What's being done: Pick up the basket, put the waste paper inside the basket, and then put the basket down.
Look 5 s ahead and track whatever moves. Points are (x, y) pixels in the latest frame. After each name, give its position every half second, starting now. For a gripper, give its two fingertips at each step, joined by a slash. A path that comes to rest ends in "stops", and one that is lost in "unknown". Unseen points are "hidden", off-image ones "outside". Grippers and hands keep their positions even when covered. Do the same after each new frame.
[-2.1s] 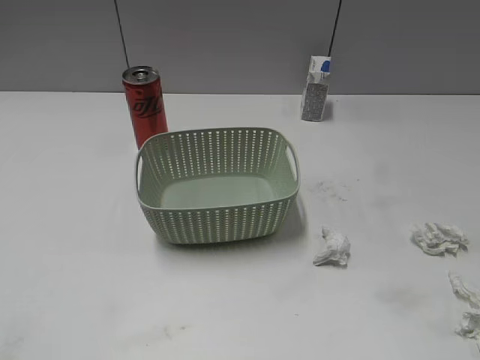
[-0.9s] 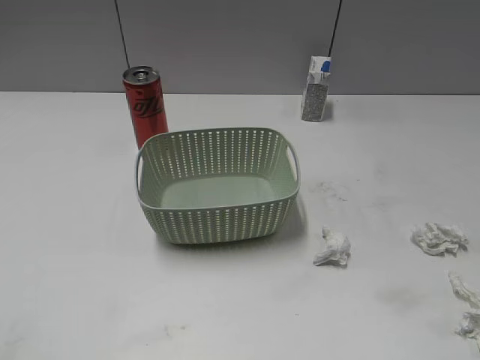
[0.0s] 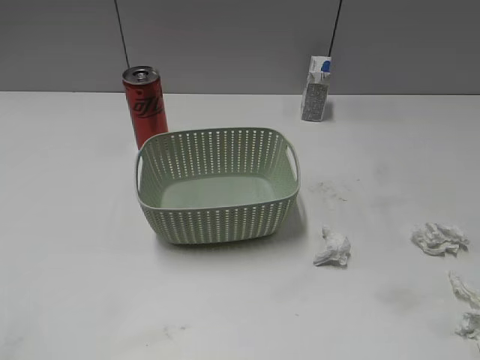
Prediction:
green perforated basket: (217, 185) (217, 185) (217, 185) (217, 185) (217, 185) (217, 185) (217, 189) (215, 187) (215, 172) (202, 178) (200, 178)
robot's left gripper: outside outside outside outside (93, 140)/(136, 142) (127, 190)/(168, 193) (148, 200)/(155, 200) (144, 185)/(144, 185) (146, 165)/(146, 165) (137, 174)/(137, 174) (136, 172)/(136, 172)
robot's right gripper: outside outside outside outside outside outside outside outside outside outside (439, 219)/outside

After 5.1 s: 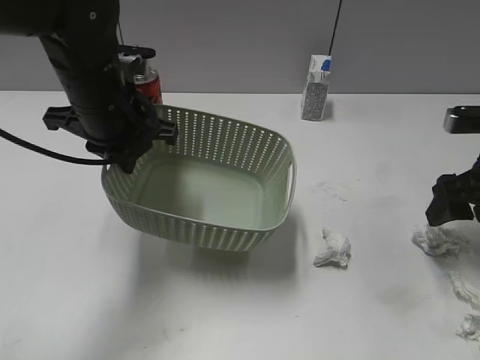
green perforated basket: (199, 178) (194, 178) (193, 178) (195, 178) (191, 178) (186, 179) (184, 179) (182, 179) (181, 178) (186, 177) (191, 176)
crumpled white paper wad: (439, 239) (437, 239) (430, 192) (270, 80) (252, 135) (240, 197) (234, 214) (232, 215) (230, 215) (237, 212) (243, 210)
robot's left gripper: (134, 172)/(134, 172) (128, 172)/(128, 172) (127, 172)/(128, 172) (128, 171)/(129, 171) (129, 170)/(129, 170) (122, 172)/(122, 172) (113, 171)/(113, 171) (114, 170)/(115, 170) (115, 169)/(115, 169) (130, 169)/(130, 169) (130, 169)/(131, 169)
robot's right gripper: (435, 220)/(476, 219) (432, 244)/(462, 242) (439, 207)/(439, 207) (282, 89)/(282, 89) (212, 160)/(249, 144) (295, 176)/(331, 150) (328, 242)/(368, 224) (314, 258)/(348, 250) (334, 211)/(335, 210) (277, 93)/(278, 92) (216, 174)/(252, 150)

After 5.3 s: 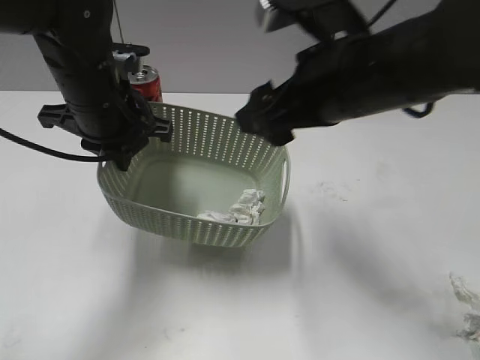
green perforated basket: (194, 175) (193, 176) (192, 176) (192, 175) (192, 175) (197, 173) (198, 173) (199, 173) (209, 173) (223, 174) (238, 174)
crumpled white paper wad: (247, 209) (246, 211) (245, 211) (245, 211) (245, 211) (248, 208) (250, 210) (251, 212) (261, 210) (274, 205) (287, 201)
long twisted white paper: (468, 310) (468, 310) (467, 313) (463, 317) (456, 304) (331, 110) (294, 137) (256, 165) (249, 174) (260, 174) (271, 173)
robot's left gripper: (129, 170)/(130, 170) (128, 170)/(129, 170) (127, 171)/(128, 171) (127, 171)/(128, 171) (128, 170)/(128, 170) (131, 169)/(132, 169) (132, 168)/(133, 168) (132, 168)/(133, 169) (143, 173)/(143, 173) (172, 163)/(172, 163) (180, 171)/(195, 170)
robot's right gripper: (243, 123)/(284, 105) (436, 243)/outside (456, 305)/outside (447, 309)/outside (453, 304)/(456, 304) (320, 106)/(321, 106) (213, 148)/(246, 141) (217, 120)/(257, 107) (356, 60)/(402, 50) outside outside

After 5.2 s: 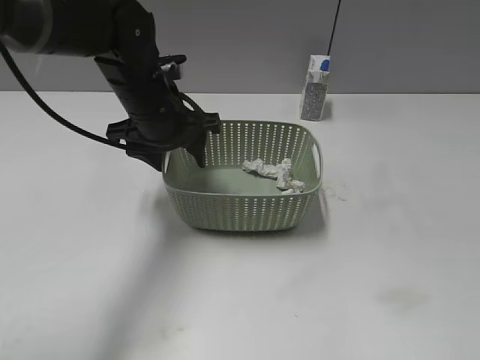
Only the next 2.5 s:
robot's left gripper: (171, 170)/(207, 168) (115, 119)/(159, 118) outside outside stops

